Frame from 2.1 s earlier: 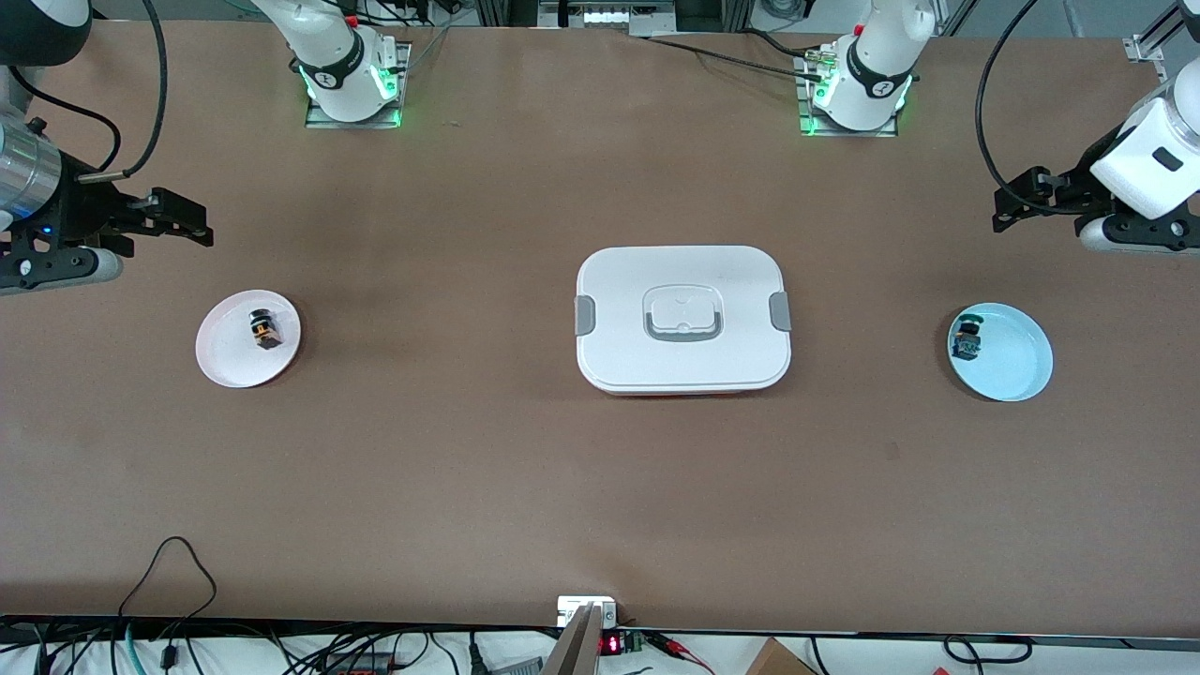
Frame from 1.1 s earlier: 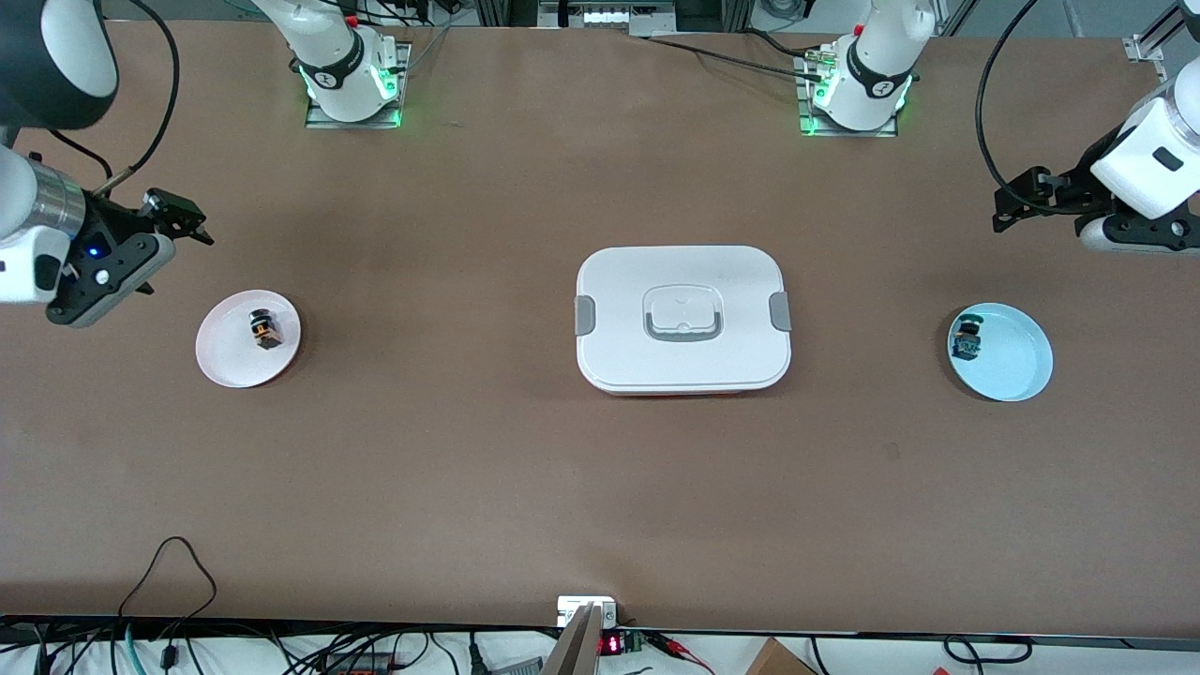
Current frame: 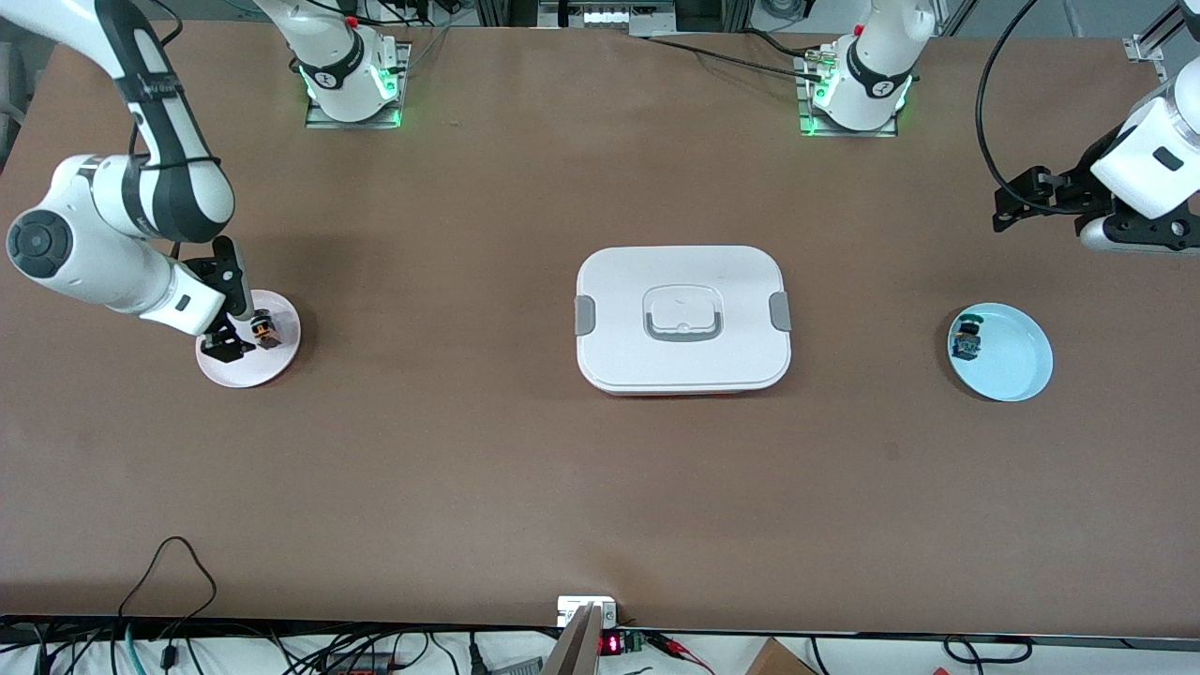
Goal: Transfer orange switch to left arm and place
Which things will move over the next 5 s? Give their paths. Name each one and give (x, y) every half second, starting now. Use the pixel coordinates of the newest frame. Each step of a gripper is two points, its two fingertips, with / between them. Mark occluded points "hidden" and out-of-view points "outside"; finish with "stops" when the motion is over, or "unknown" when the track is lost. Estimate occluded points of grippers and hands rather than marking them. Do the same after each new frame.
orange and black switch: (264, 328) (264, 328) (264, 328) (264, 328) (264, 328) (264, 328) (264, 328) (264, 328) (273, 318) (318, 293) (396, 265)
robot's right gripper: (247, 347)/(237, 298) (266, 351)/(246, 311) (268, 349)/(249, 309) (268, 347)/(249, 308) (271, 348)/(252, 309) (268, 349)/(251, 310) (270, 347)/(253, 312) (263, 345)/(251, 315) (282, 339)/(269, 308) (316, 306)/(303, 271) (401, 282)/(389, 242)

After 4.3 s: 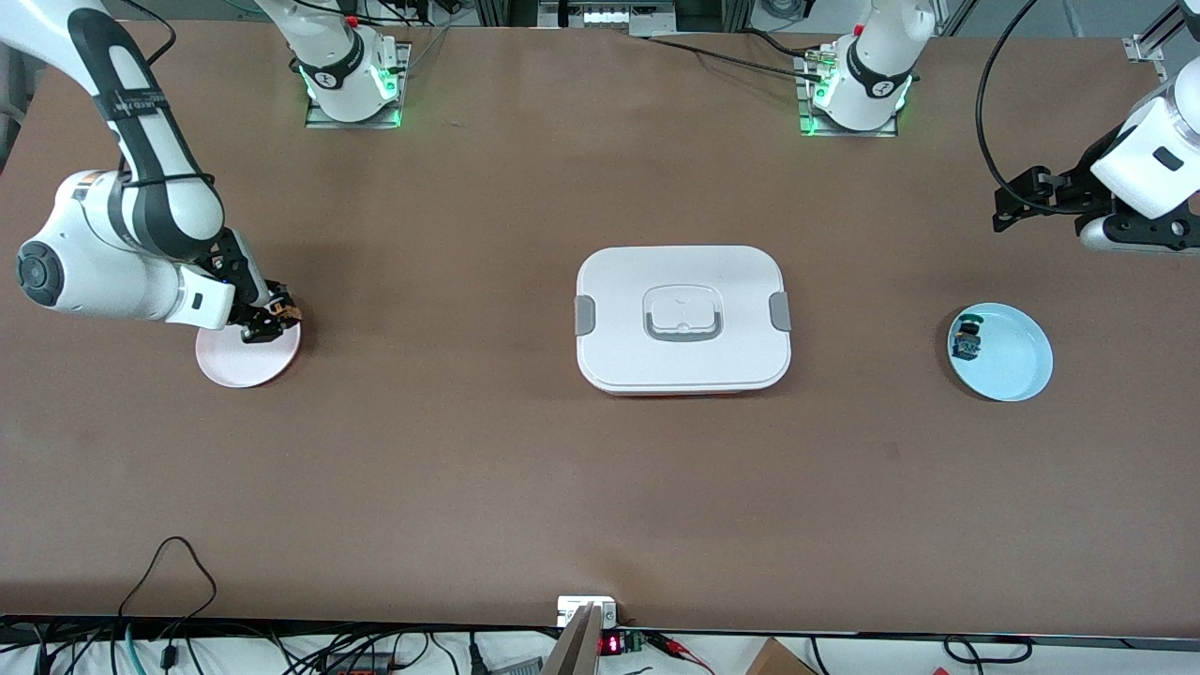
orange and black switch: (283, 306) (362, 278) (440, 251) (538, 233) (638, 214) (693, 191) (704, 187) stops
robot's left gripper: (997, 225)/(1072, 230) (997, 225)/(1072, 230) (1001, 226)/(1076, 230) (1005, 226)/(1080, 229) (1005, 226)/(1080, 229) (1005, 226)/(1080, 229) (964, 196)/(1031, 209) (864, 176)/(897, 204) (818, 210)/(822, 227) (766, 206)/(755, 226) (745, 182)/(730, 204)
robot's right gripper: (290, 321)/(276, 288) (363, 291)/(350, 253) (447, 271)/(436, 228) (536, 256)/(529, 207) (635, 244)/(637, 191) (702, 208)/(710, 153) (698, 217)/(707, 163) (702, 214)/(710, 159) stops

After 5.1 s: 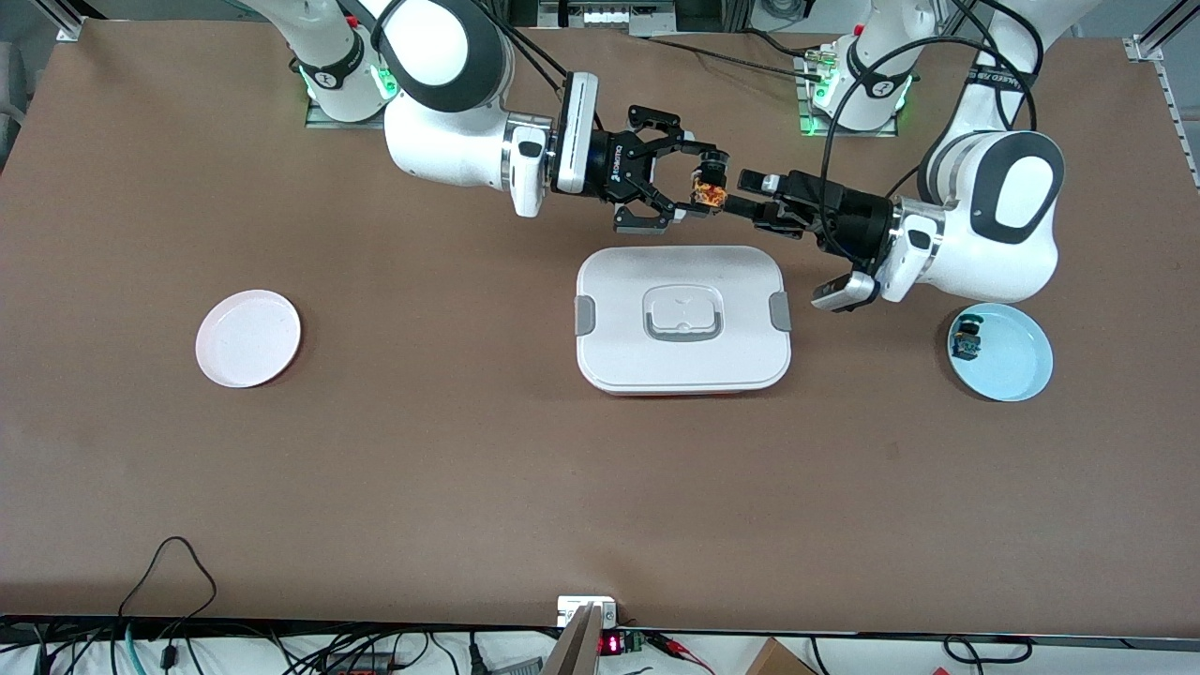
orange and black switch: (711, 180) (711, 180) (711, 180) (711, 180) (712, 183) (724, 191) (772, 219) (838, 251) (909, 284) (964, 308) hidden
robot's left gripper: (741, 180)/(726, 202) (732, 179)/(720, 199) (715, 170)/(705, 187) (709, 174)/(704, 184) (711, 176)/(705, 185) (717, 179)/(714, 190) (768, 209)/(773, 222) (825, 245)/(835, 257) (915, 275)/(928, 289) (975, 307)/(984, 323) (1015, 341)/(1020, 359)
robot's right gripper: (708, 208)/(714, 154) (708, 208)/(714, 154) (708, 208)/(714, 154) (708, 208)/(714, 154) (701, 216)/(710, 145) (687, 230)/(697, 156) (611, 239)/(605, 160) (469, 223)/(448, 148) (353, 202)/(327, 128) (226, 190)/(216, 111) (155, 165)/(181, 92)

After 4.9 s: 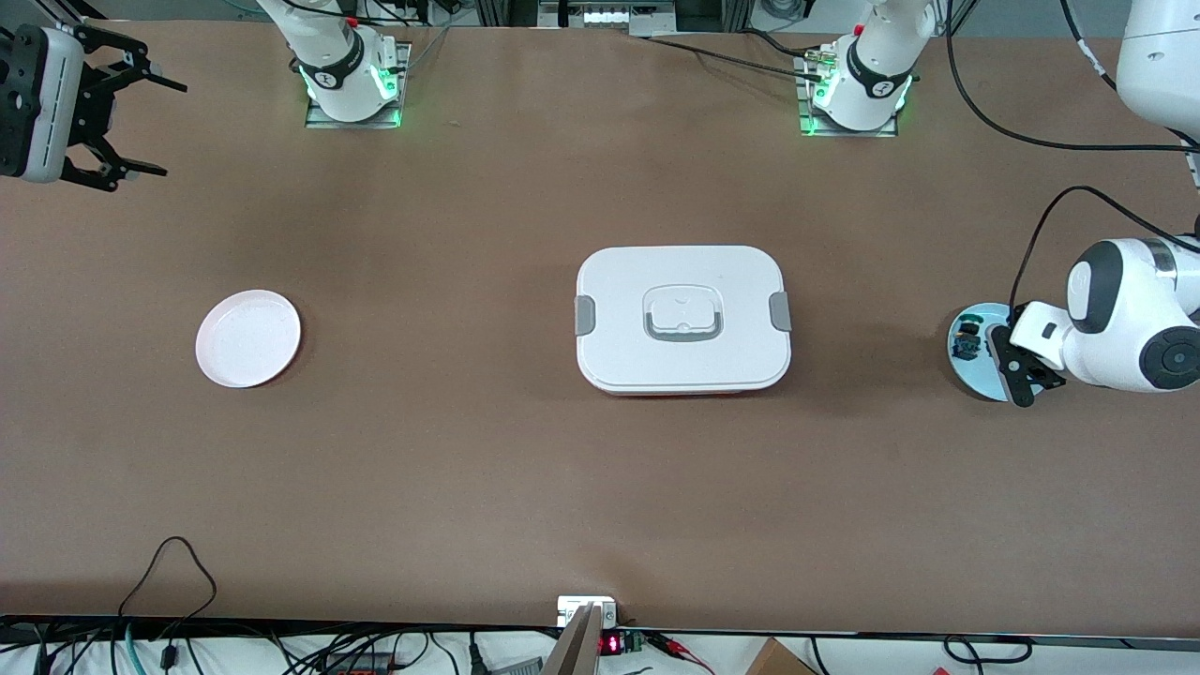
robot's left gripper: (1007, 333)/(1013, 351) (1024, 353)/(1026, 371) (1020, 356)/(1021, 374) (1015, 353)/(1017, 374) (1020, 340)/(1024, 389) (1039, 320)/(1044, 373) (1028, 286)/(1054, 335) (997, 272)/(1041, 310) (994, 271)/(1063, 292) (989, 245)/(1064, 248) (990, 237)/(1064, 240)
robot's right gripper: (165, 169)/(184, 94) (141, 181)/(184, 115) (165, 213)/(210, 147) (157, 205)/(219, 150) (186, 188)/(259, 158) (217, 225)/(284, 208) (179, 241)/(246, 231) (163, 254)/(232, 246) (164, 257)/(233, 250) (154, 261)/(225, 254) (154, 265)/(224, 260)

